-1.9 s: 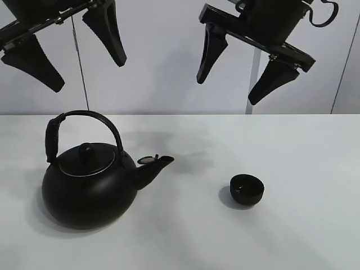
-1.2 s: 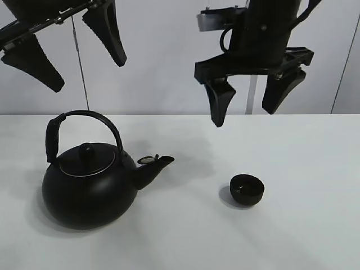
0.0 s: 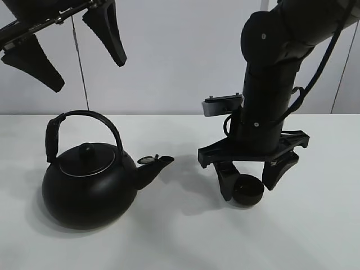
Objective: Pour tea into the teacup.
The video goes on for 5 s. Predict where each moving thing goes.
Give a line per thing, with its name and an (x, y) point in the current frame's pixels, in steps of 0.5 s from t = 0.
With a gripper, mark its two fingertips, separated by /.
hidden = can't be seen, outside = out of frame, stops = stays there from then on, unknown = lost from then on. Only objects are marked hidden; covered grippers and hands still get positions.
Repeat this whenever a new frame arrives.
small black teacup: (247, 190) (247, 189) (237, 179) (221, 166) (208, 174) (201, 183) (201, 186) stops
right gripper: (227, 200)/(269, 189) (232, 199)/(265, 192) (221, 189)/(255, 182) (206, 175)/(239, 169) (193, 184)/(225, 176) (188, 195)/(219, 186) (188, 197)/(219, 188) (186, 200)/(229, 185) (185, 177)/(234, 163) (218, 125)/(272, 121) (265, 65)/(326, 76)

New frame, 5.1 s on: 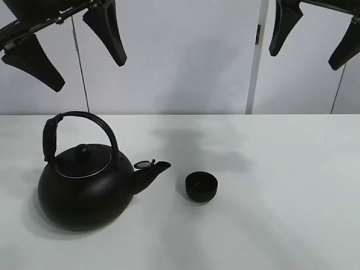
right gripper: (273, 55)/(334, 69) (267, 51)/(327, 68) (263, 54)/(323, 73) (259, 64)/(318, 82) (256, 62)/(315, 82) (256, 62)/(314, 81) (256, 61)/(313, 81) (255, 60)/(313, 80) (255, 60)/(312, 80) (254, 58)/(311, 78) (253, 55)/(308, 75)

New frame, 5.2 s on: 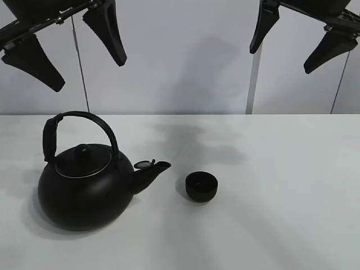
left gripper: (60, 89)/(123, 64) (60, 89)/(123, 64) (60, 89)/(123, 64) (60, 89)/(123, 64) (60, 89)/(123, 64) (53, 75)/(114, 56) (37, 41)/(96, 37) (62, 46)/(53, 41) (62, 111)/(37, 109) (70, 141)/(30, 132) (76, 155)/(26, 142)
right gripper: (252, 53)/(307, 73) (252, 53)/(307, 73) (252, 53)/(307, 73) (252, 53)/(307, 73) (252, 53)/(307, 73) (251, 53)/(307, 72) (251, 52)/(307, 72) (247, 39)/(299, 59) (244, 19)/(292, 41) (244, 15)/(292, 38) (244, 14)/(291, 37)

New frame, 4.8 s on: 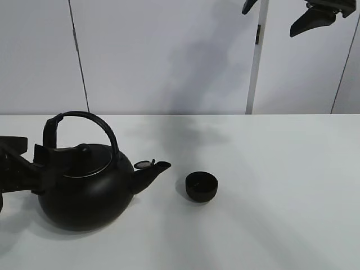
black teapot: (90, 179) (91, 179) (91, 178) (92, 177) (92, 177) (92, 177) (91, 176) (89, 176) (87, 173) (97, 158) (114, 142)
left gripper: (76, 158)/(26, 145) (75, 150)/(26, 138) (74, 141)/(26, 131) (73, 133)/(26, 125) (75, 128)/(29, 120) (81, 128)/(36, 120) (79, 140)/(53, 127) (72, 154)/(72, 134) (70, 153)/(69, 130) (84, 136)/(84, 114) (105, 119)/(105, 100)

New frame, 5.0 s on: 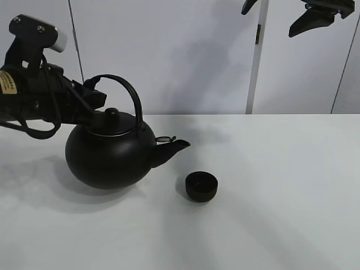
black teapot: (114, 142) (117, 142) (116, 139) (121, 141) (126, 142) (128, 142) (129, 138) (136, 142) (138, 143) (137, 141) (126, 128)
left gripper: (105, 119)/(105, 100) (110, 120)/(110, 99) (110, 116)/(109, 97) (116, 119)/(115, 100) (123, 121)/(121, 101) (128, 121)/(126, 99) (129, 117)/(128, 96) (137, 121)/(137, 98) (139, 122)/(138, 99) (137, 120)/(136, 98) (124, 105)/(113, 88)

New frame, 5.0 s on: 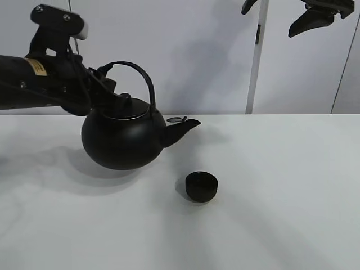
black teapot: (128, 126) (105, 146) (96, 165) (96, 168) (97, 169) stops
left gripper: (125, 103)/(115, 87) (102, 125)/(88, 105) (92, 144)/(78, 124) (92, 147)/(77, 127) (94, 144)/(84, 124) (96, 138)/(97, 119) (93, 139)/(99, 118) (105, 121)/(63, 108) (105, 129)/(57, 114) (101, 125)/(50, 111) (87, 95)/(52, 91)

